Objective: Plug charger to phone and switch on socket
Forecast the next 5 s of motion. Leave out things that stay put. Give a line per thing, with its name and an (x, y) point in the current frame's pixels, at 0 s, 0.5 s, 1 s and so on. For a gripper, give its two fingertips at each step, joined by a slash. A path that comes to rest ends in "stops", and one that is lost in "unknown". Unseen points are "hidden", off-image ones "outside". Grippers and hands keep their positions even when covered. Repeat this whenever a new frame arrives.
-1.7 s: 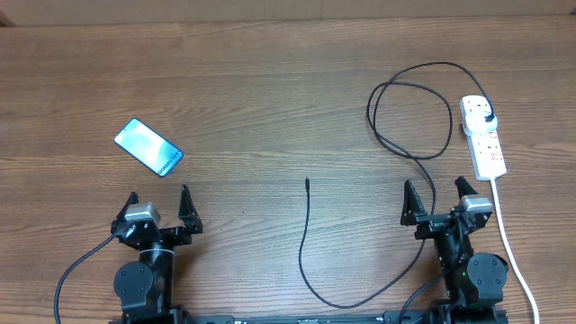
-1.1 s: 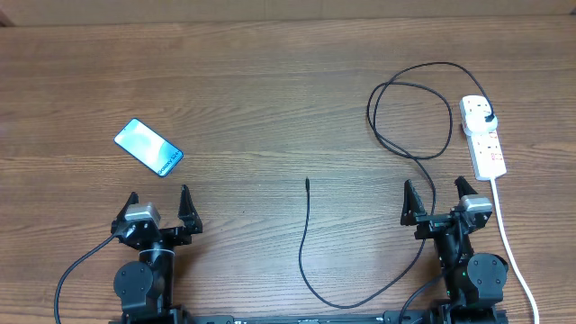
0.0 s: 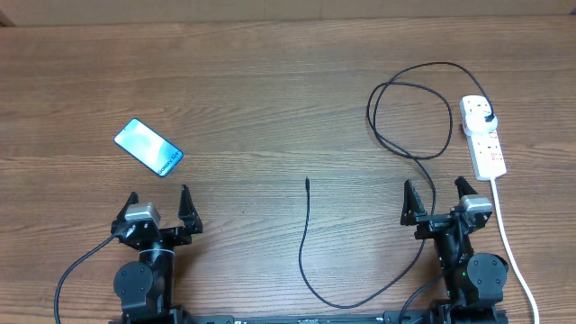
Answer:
robot's left gripper: (137, 195)/(184, 188) (137, 195)/(184, 188) (137, 195)/(184, 188) (137, 195)/(184, 188) (137, 195)/(184, 188) (136, 196)/(183, 189) (120, 195)/(172, 186) (118, 179)/(169, 169) (116, 159)/(166, 147) (126, 152)/(173, 141) (139, 154)/(184, 143)

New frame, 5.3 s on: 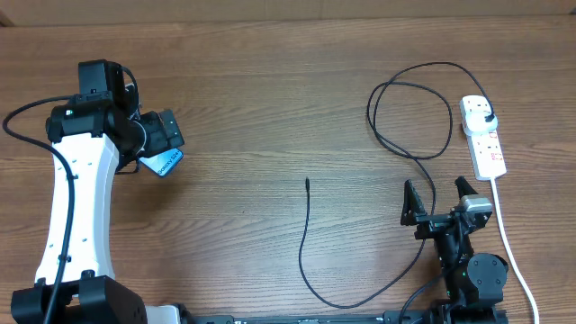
robot's left gripper: (133, 157)/(177, 138) (126, 153)/(167, 128) (134, 157)/(172, 133) (130, 154)/(167, 131) (131, 162)/(167, 137) (126, 163)/(160, 136) (134, 165)/(167, 140) (133, 160)/(166, 134) (133, 160)/(164, 133) (137, 164)/(167, 138) (136, 159)/(166, 133)

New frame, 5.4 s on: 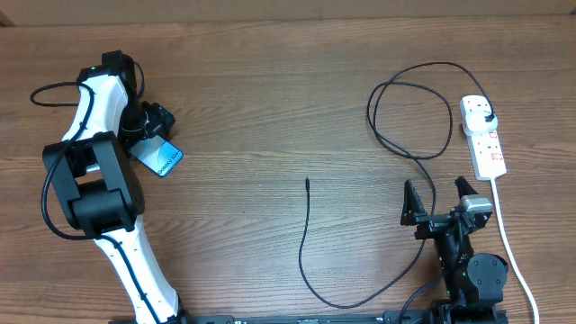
blue-screen smartphone: (148, 147) (148, 147) (148, 147) (148, 147) (151, 146) (152, 146) (157, 144) stops
robot's left gripper: (136, 159)/(166, 133) (136, 159)/(166, 133) (136, 160)/(166, 134) (137, 161)/(166, 135) (136, 155)/(165, 129) (138, 154)/(167, 128) (149, 153)/(180, 129) (149, 153)/(180, 129) (149, 153)/(180, 129) (151, 156)/(182, 132) (151, 156)/(183, 133)

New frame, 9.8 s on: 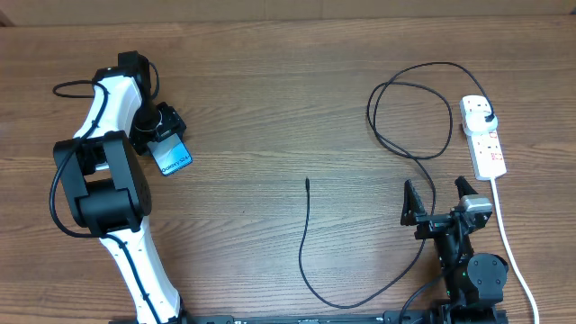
blue-screen smartphone: (164, 142) (163, 141) (161, 140) (160, 139) (167, 125) (185, 110) (210, 94) (223, 85) (225, 83) stops
robot's left gripper: (154, 153)/(179, 137) (154, 153)/(179, 137) (154, 154)/(179, 138) (150, 149)/(176, 133) (149, 136)/(175, 118) (190, 121)/(208, 97) (217, 103)/(222, 71) (225, 97)/(223, 61) (226, 92)/(222, 56) stops

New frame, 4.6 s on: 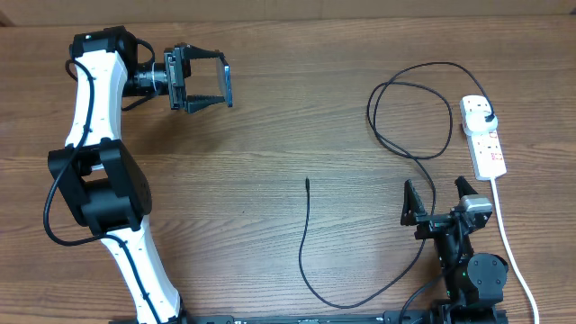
blue-screen smartphone: (225, 82) (226, 81) (226, 81) (226, 81) (226, 81) (226, 81) (226, 81) (224, 85) (222, 92) stops
robot's left gripper: (226, 92)/(222, 56) (226, 92)/(222, 56) (226, 92)/(222, 56) (226, 92)/(222, 56) (226, 92)/(222, 56) (226, 93)/(222, 56) (226, 93)/(222, 56) (225, 97)/(223, 61) (221, 107)/(224, 73) stops

